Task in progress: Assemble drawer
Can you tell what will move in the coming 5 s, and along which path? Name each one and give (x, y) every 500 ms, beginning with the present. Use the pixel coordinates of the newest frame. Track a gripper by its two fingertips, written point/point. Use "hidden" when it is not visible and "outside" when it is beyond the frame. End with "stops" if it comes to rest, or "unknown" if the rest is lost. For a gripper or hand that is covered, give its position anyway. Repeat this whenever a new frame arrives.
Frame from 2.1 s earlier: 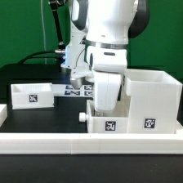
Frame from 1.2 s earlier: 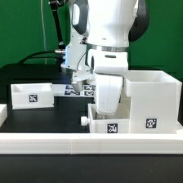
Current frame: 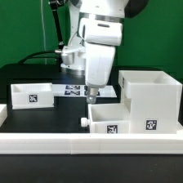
white drawer with knob: (109, 121) (109, 121) (109, 121) (109, 121) (109, 121) (110, 121) (119, 121) (125, 121) (131, 121) (136, 121) (137, 121)
gripper: (89, 101)/(87, 91) (74, 101)/(73, 92) (59, 117)/(58, 105) (68, 128)/(68, 113) (78, 128)/(78, 113) (82, 128)/(81, 113) (99, 128)/(97, 112) (102, 128)/(99, 113) (111, 128)/(106, 113) (118, 129)/(112, 114) (110, 126)/(105, 111)

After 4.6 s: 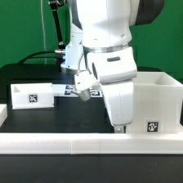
gripper: (118, 130)/(112, 114) (105, 123)/(100, 109) (76, 103)/(78, 92) (72, 93)/(76, 84) (70, 95)/(79, 85) (50, 90)/(70, 84) (44, 87)/(68, 83) (38, 84)/(64, 81) (37, 87)/(62, 84) (39, 89)/(63, 86) (39, 97)/(63, 95)

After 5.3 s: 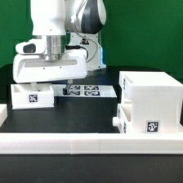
white drawer with knob: (33, 96) (33, 96) (37, 95) (46, 88) (59, 86) (61, 87) (71, 90) (81, 93) (90, 98) (95, 101) (98, 102)
gripper: (39, 97)/(62, 95) (46, 96)/(55, 96) (50, 96)/(51, 96) (60, 89)/(62, 88) (76, 83)/(78, 83) (76, 84)/(77, 84) (77, 88)/(78, 88) (74, 89)/(74, 89) (82, 93)/(82, 93) (85, 97)/(85, 96) (89, 98)/(89, 98)

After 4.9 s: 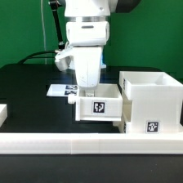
white drawer with knob: (98, 102) (99, 104) (103, 103) (106, 103) (108, 102) (110, 102) (111, 103) (112, 104) stops
gripper: (89, 98)/(89, 97) (91, 99)/(91, 99) (94, 99)/(94, 98) (93, 99)/(93, 99) (98, 99)/(98, 98) (98, 99)/(98, 98) (101, 99)/(101, 99) (100, 101)/(100, 99) (101, 98)/(98, 90) (93, 82)/(91, 75) (76, 79)/(77, 72)

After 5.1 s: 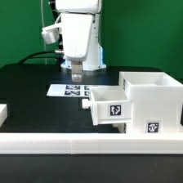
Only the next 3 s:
white drawer with knob: (112, 105) (112, 105) (112, 105) (116, 105) (135, 104) (141, 101) (139, 103)
gripper: (76, 80)/(77, 73) (69, 86)/(69, 78) (66, 98)/(66, 87) (79, 108)/(78, 96) (105, 110)/(102, 98) (118, 111)/(114, 98) (116, 111)/(112, 98)

